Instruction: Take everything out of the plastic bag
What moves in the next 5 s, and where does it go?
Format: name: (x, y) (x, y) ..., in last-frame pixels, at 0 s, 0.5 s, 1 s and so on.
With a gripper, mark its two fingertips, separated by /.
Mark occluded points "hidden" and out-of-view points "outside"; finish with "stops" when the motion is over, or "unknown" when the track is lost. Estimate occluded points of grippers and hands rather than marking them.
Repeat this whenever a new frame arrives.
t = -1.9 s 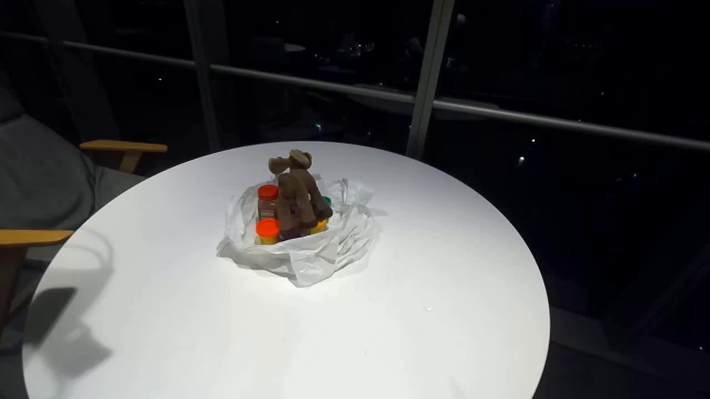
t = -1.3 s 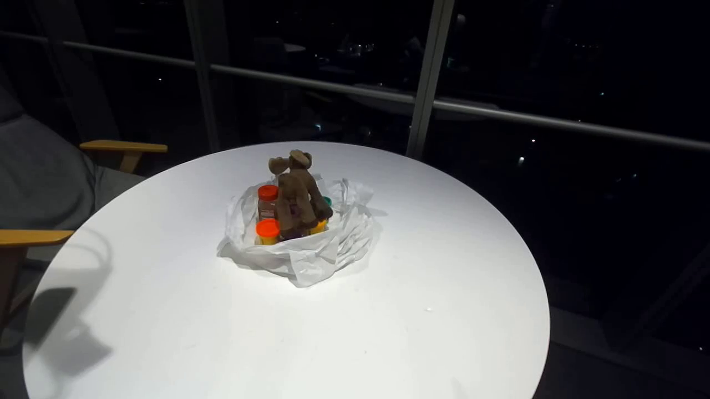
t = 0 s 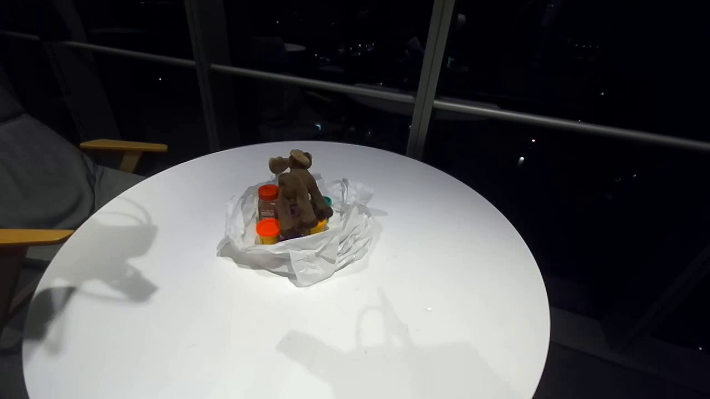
brown plush moose: (298, 196) (298, 196) (298, 196) (298, 196) (298, 196) (298, 196) (299, 196) (299, 196) (295, 195) (257, 186) (221, 179)
gripper: (111, 29)/(66, 41) (141, 64)/(93, 71) (140, 61)/(91, 69) (174, 69)/(120, 79) (259, 118)/(207, 120) (265, 162)/(221, 162) (298, 173)/(260, 173) (313, 179)/(286, 178) (295, 183)/(289, 182) (272, 171)/(270, 171) (211, 171)/(209, 170)

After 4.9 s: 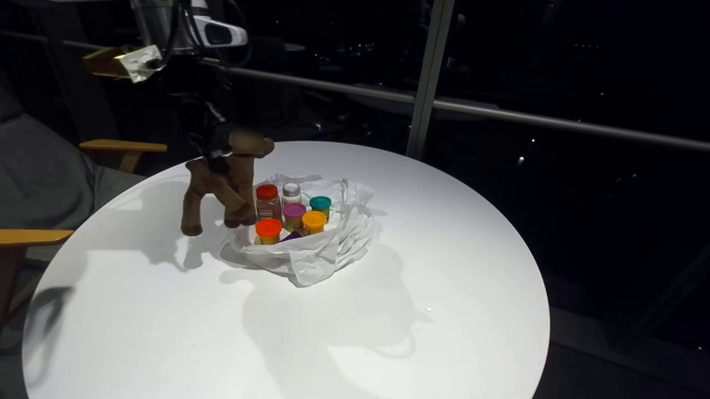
brown plush moose: (224, 178) (201, 184) (187, 192) (185, 202) (182, 213) stops
spice jar with red lid: (268, 205) (268, 205) (268, 205) (268, 205) (268, 205) (268, 205) (268, 205) (268, 205) (268, 205) (264, 204) (221, 195)
gripper: (219, 169)/(217, 168) (169, 176)/(167, 176) (180, 191)/(179, 190) (178, 196)/(167, 193) (184, 177)/(165, 167) (209, 199)/(197, 180) (244, 203)/(237, 180) (261, 196)/(253, 173) (265, 203)/(259, 186) (260, 202)/(256, 191) (213, 179)/(211, 170)

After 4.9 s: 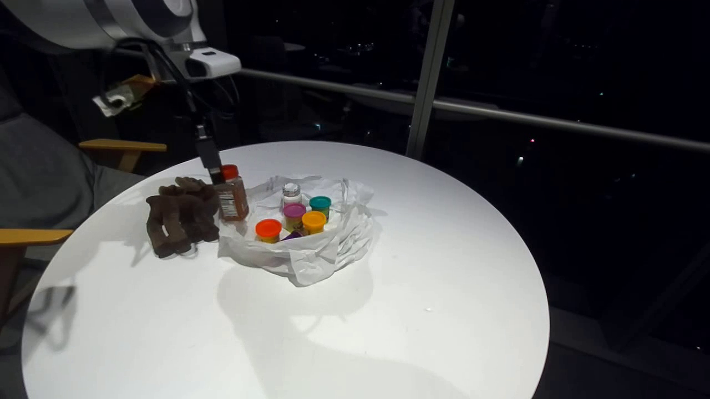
spice jar with red lid: (230, 194) (168, 202) (125, 227) (112, 249) stops
small white bottle: (292, 199) (292, 199) (292, 199) (292, 199) (292, 199) (292, 199) (292, 199) (292, 199) (292, 199) (288, 196) (269, 180)
gripper: (222, 183)/(220, 174) (144, 173)/(146, 164) (110, 216)/(109, 202) (97, 242)/(93, 228) (122, 227)/(115, 202) (217, 189)/(198, 173) (263, 179)/(234, 168) (287, 182)/(258, 174) (305, 195)/(278, 187) (297, 190)/(285, 186) (283, 176)/(271, 173)

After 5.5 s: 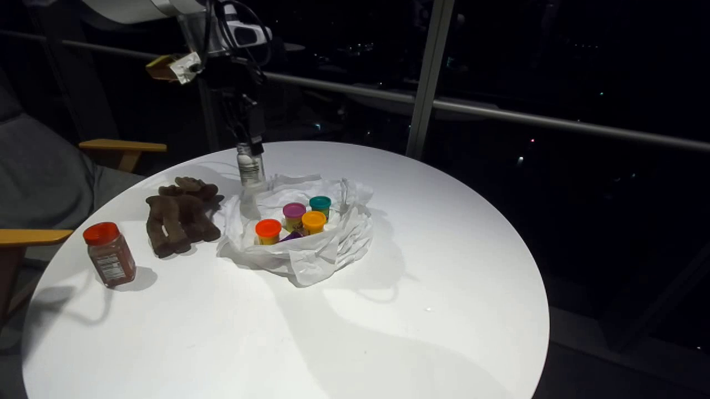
small white bottle: (251, 164) (189, 208) (177, 241) (184, 255) stops
yellow tub with red-orange lid: (268, 234) (268, 234) (268, 234) (268, 234) (268, 234) (268, 234) (268, 234) (268, 234) (267, 234) (266, 234) (261, 221)
gripper: (259, 153)/(248, 149) (191, 186)/(181, 180) (185, 232)/(176, 223) (192, 244)/(183, 232) (205, 241)/(188, 219) (243, 199)/(220, 182) (267, 213)/(245, 193) (266, 234)/(246, 214) (272, 242)/(253, 223) (277, 238)/(266, 227) (269, 224)/(260, 214)

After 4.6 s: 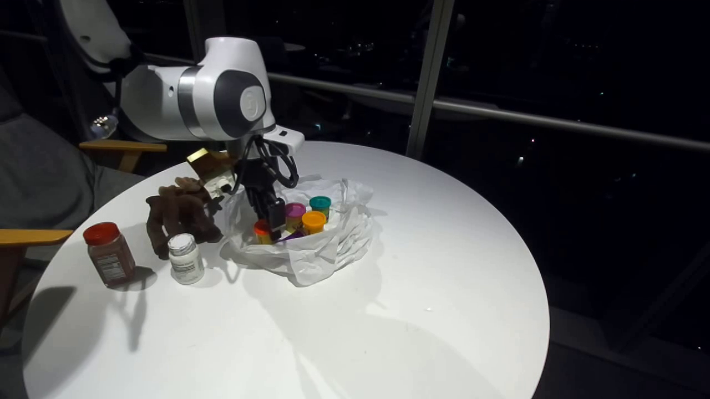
yellow tub with red-orange lid: (266, 234) (254, 221) (225, 226) (223, 244) (221, 263) (219, 278) (217, 282) stops
gripper: (276, 237)/(266, 227) (266, 219)/(257, 209) (227, 233)/(219, 220) (207, 270)/(199, 254) (213, 282)/(205, 267) (228, 279)/(221, 263) (226, 288)/(221, 264) (238, 253)/(233, 220) (257, 197)/(249, 172) (270, 206)/(265, 182) (282, 218)/(277, 196)

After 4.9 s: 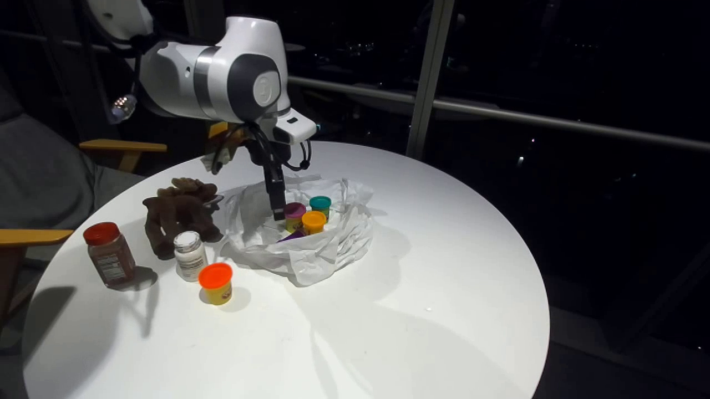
yellow tub with purple lid: (294, 217) (294, 217) (284, 209) (274, 201) (253, 202) (223, 238) (218, 273) (236, 282) (261, 298) (287, 303) (293, 304)
gripper: (280, 218)/(275, 195) (292, 221)/(288, 199) (297, 220)/(295, 206) (290, 211)/(288, 199) (253, 196)/(253, 183) (213, 241)/(224, 220) (213, 286)/(231, 255) (220, 289)/(232, 257) (256, 311)/(263, 281) (287, 309)/(291, 274) (294, 278)/(296, 233)

